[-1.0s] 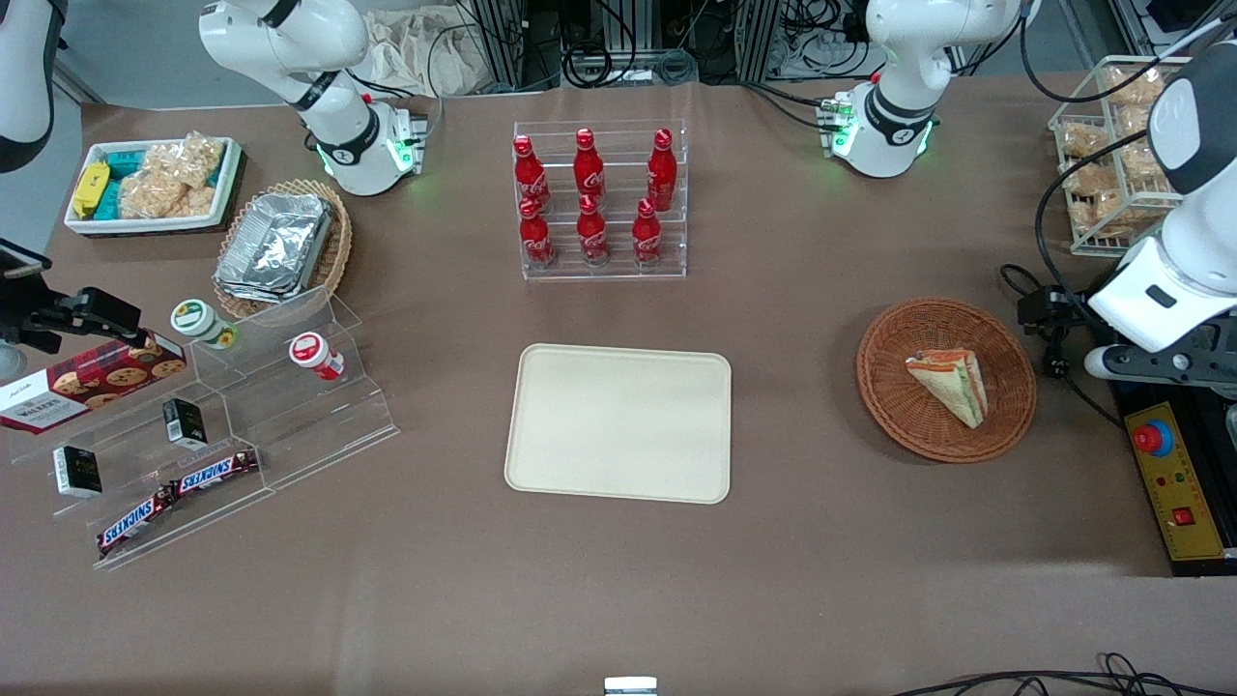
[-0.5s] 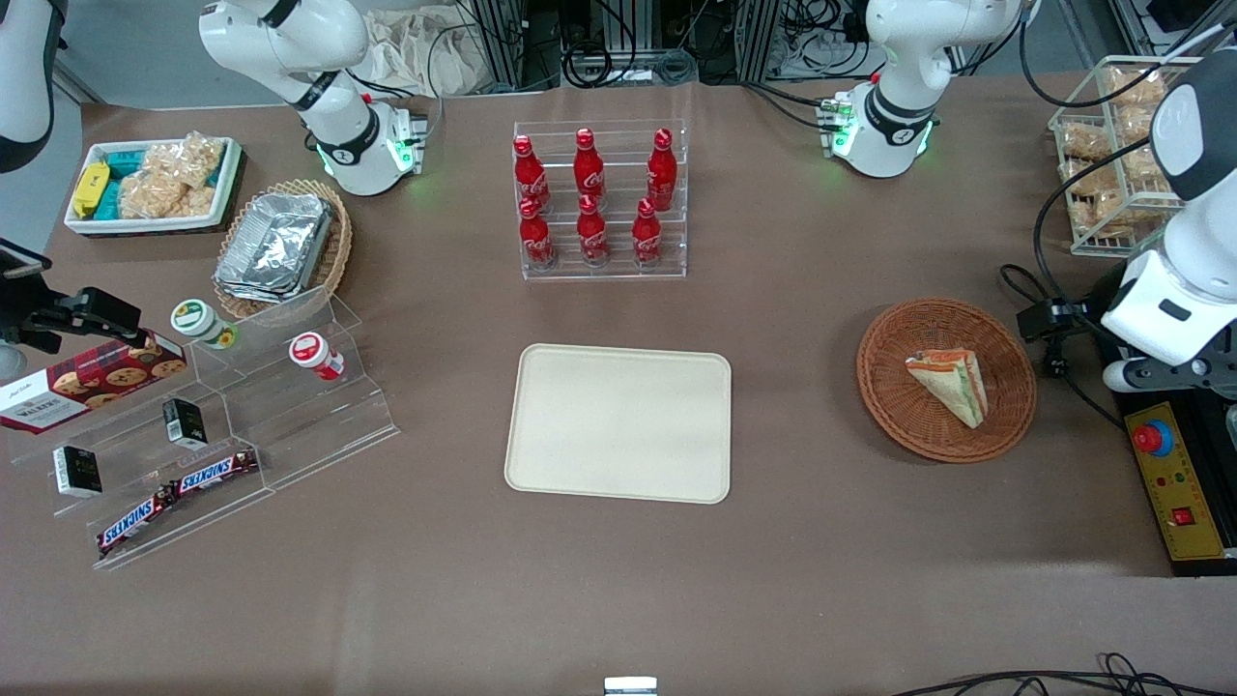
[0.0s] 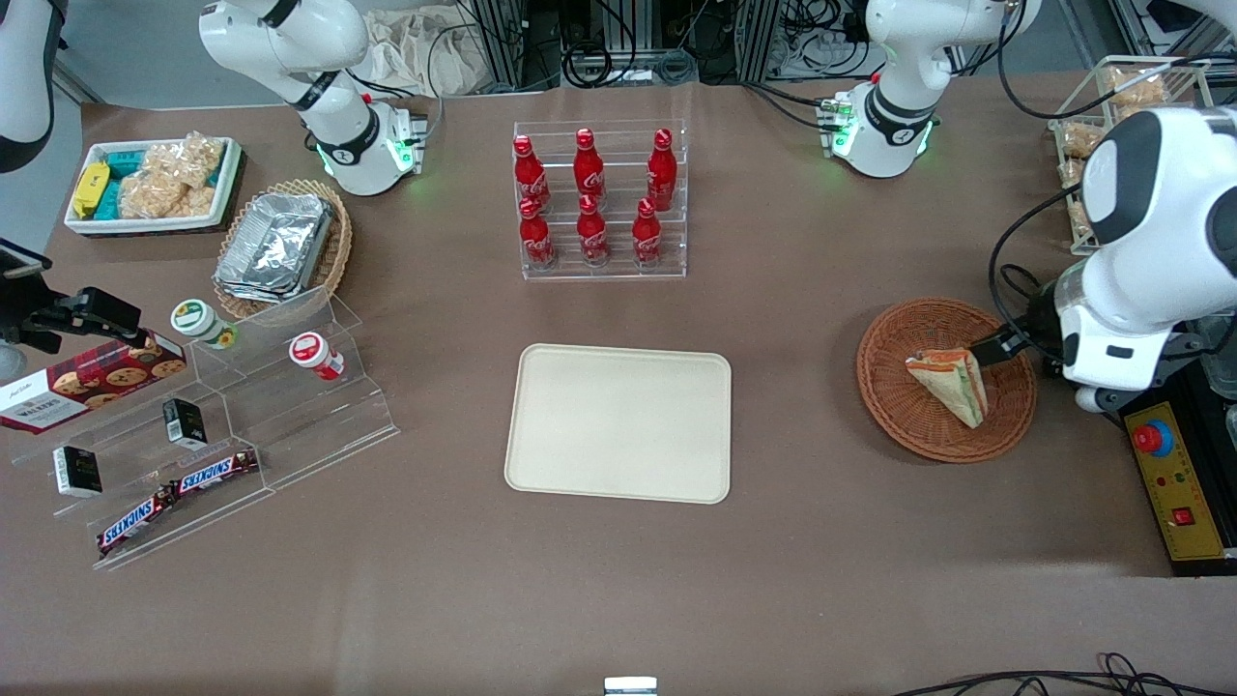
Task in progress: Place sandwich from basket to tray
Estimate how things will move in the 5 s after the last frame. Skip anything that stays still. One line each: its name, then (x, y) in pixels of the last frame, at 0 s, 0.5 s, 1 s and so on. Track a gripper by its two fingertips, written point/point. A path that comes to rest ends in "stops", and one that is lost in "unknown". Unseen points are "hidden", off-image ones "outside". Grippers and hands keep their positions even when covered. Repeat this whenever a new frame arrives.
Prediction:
wrapped triangular sandwich: (953, 383) (953, 383) (953, 383) (953, 383) (953, 383) (956, 384) (956, 381) (945, 373) (869, 376) (742, 402) (694, 410)
gripper: (986, 360)/(1041, 322) (950, 377)/(987, 335) (955, 381)/(986, 341) (957, 386)/(987, 346) (951, 392)/(980, 354) (958, 384)/(972, 367) (992, 385)/(1001, 377) (1025, 363)/(1035, 358) (873, 366)/(885, 364) (735, 395)/(746, 394) (689, 399)/(698, 398)

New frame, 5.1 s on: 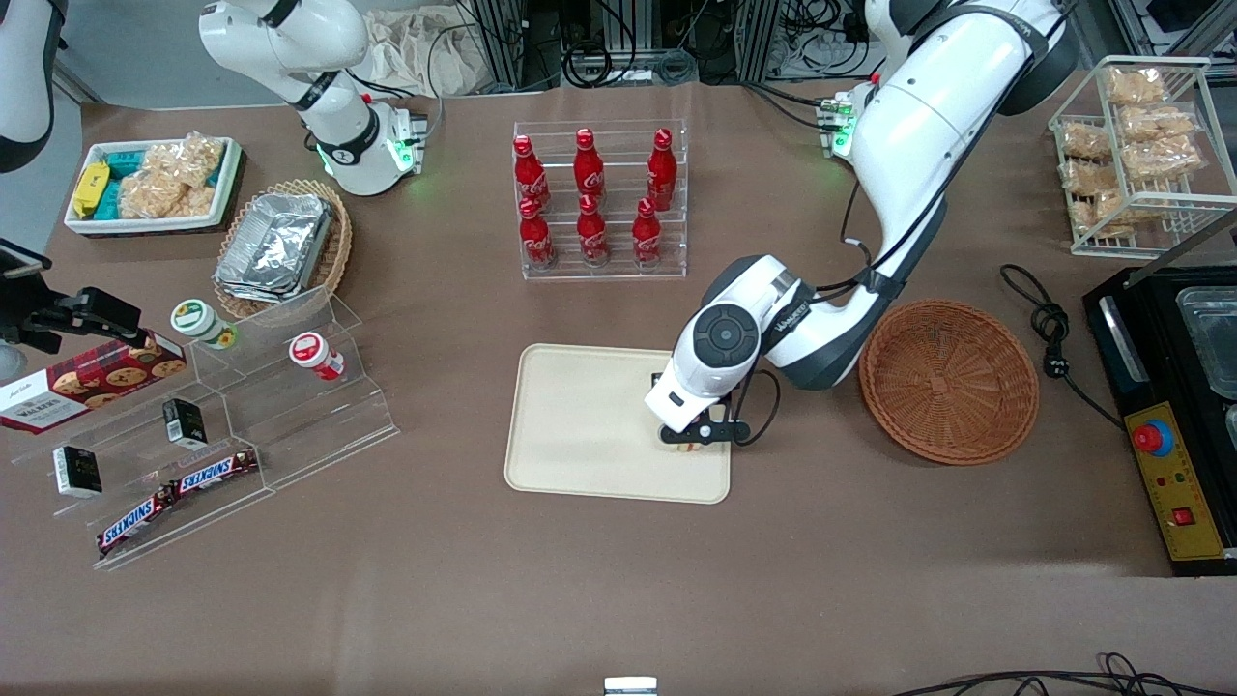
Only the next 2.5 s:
gripper: (685, 398)/(695, 397) (674, 400)/(710, 398) (705, 410)/(761, 403) (790, 357)/(854, 339) (835, 349)/(901, 332) (996, 337)/(1068, 330)

